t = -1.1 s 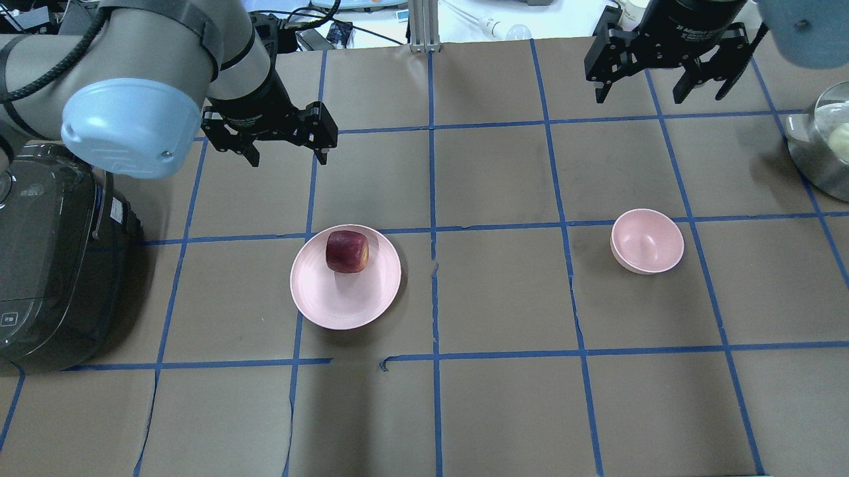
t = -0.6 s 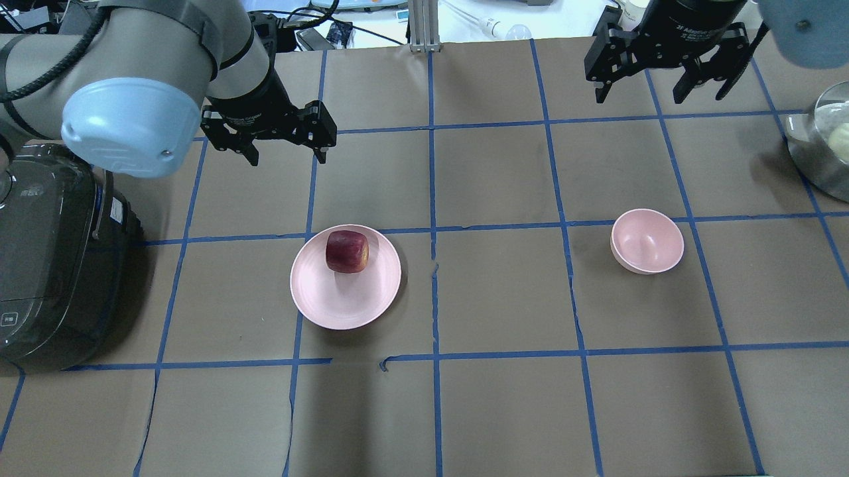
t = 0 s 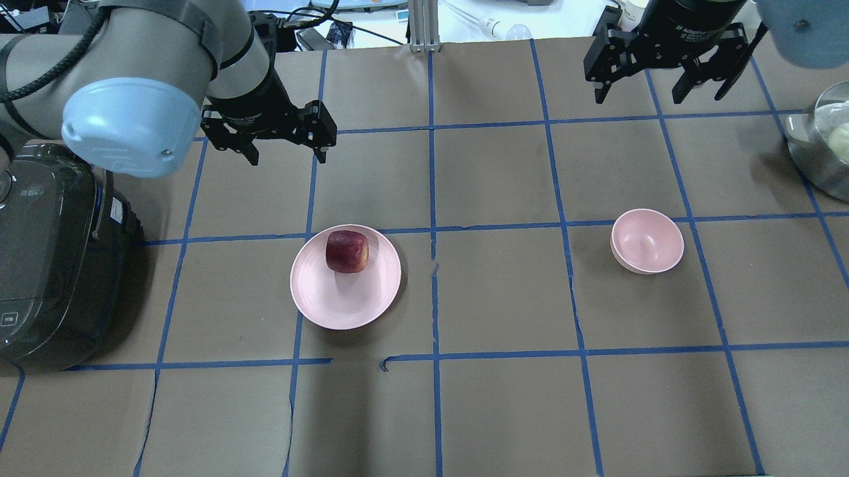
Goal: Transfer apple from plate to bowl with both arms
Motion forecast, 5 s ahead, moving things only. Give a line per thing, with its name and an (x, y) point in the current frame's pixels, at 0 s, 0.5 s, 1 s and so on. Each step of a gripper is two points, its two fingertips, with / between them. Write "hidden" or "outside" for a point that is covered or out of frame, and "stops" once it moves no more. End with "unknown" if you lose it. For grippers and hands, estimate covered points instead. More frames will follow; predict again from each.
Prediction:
small pink bowl: (647, 241) (647, 241) (647, 241) (647, 241) (647, 241) (647, 241) (647, 241) (648, 240) (650, 237) (652, 234) (616, 223)
robot's left gripper: (259, 160)/(321, 158) (258, 158)/(320, 156) (260, 160)/(321, 158) (261, 162)/(322, 159) (261, 163)/(322, 161) (261, 164)/(322, 163) (266, 171)/(327, 169) (281, 183)/(339, 182) (291, 203)/(348, 203) (303, 224)/(356, 225) (319, 237)/(368, 238)
robot's right gripper: (601, 97)/(672, 98) (599, 98)/(670, 98) (599, 98)/(669, 98) (599, 100)/(669, 100) (602, 100)/(673, 100) (616, 104)/(685, 99) (679, 147)/(742, 146) (678, 206)/(727, 204) (670, 235)/(699, 233) (680, 237)/(682, 237) (668, 213)/(670, 213)

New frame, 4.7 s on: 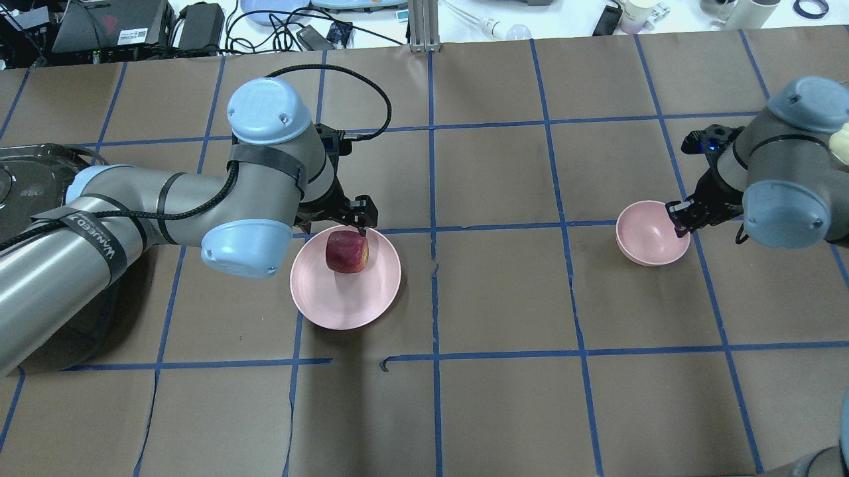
red apple: (346, 252) (346, 252) (346, 252) (350, 248) (368, 233) (422, 217) (482, 223) (496, 243) stops
small pink bowl: (653, 233) (584, 213) (517, 220) (501, 240) (500, 246) stops
robot's left gripper: (311, 230)/(362, 231) (324, 238)/(371, 240) (330, 245)/(371, 248) (336, 243)/(369, 245) (350, 226)/(385, 224) (401, 209)/(435, 198) (465, 222)/(498, 205) (481, 245)/(514, 230) (466, 240)/(508, 224) (412, 197)/(464, 183) (288, 165)/(345, 160)
robot's right gripper: (680, 230)/(683, 230) (630, 206)/(633, 206) (541, 222)/(543, 223) (529, 245)/(534, 245) (532, 183)/(578, 186) (574, 91)/(640, 95) (584, 80)/(656, 84) (583, 102)/(653, 106) stops

